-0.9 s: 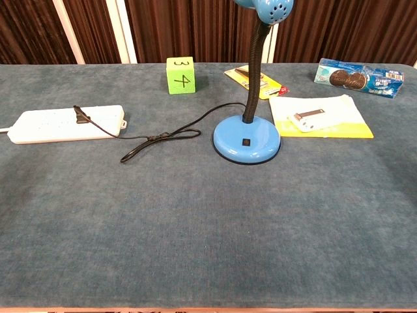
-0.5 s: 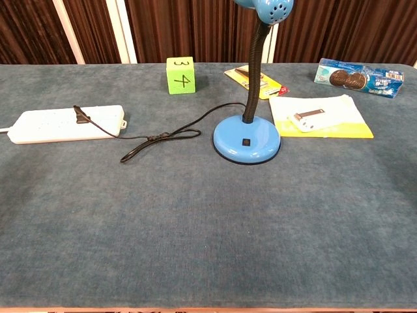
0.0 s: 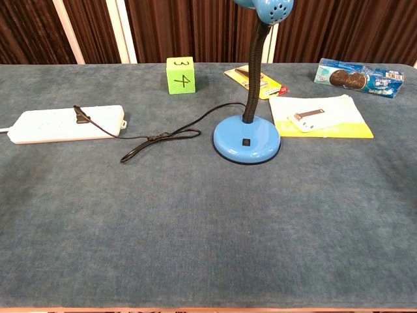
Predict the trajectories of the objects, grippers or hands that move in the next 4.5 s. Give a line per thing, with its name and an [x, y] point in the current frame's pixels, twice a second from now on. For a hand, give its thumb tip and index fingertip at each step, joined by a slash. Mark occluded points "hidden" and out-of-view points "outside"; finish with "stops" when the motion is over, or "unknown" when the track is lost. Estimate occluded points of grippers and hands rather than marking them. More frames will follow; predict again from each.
five-fingered robot hand: outside outside [372, 160]/[333, 108] [293, 161]/[260, 120] [263, 166]/[237, 131] [267, 170]/[242, 138] [267, 171]/[245, 141] [269, 175]/[246, 142] [270, 178]/[246, 143] [296, 148]/[272, 112]

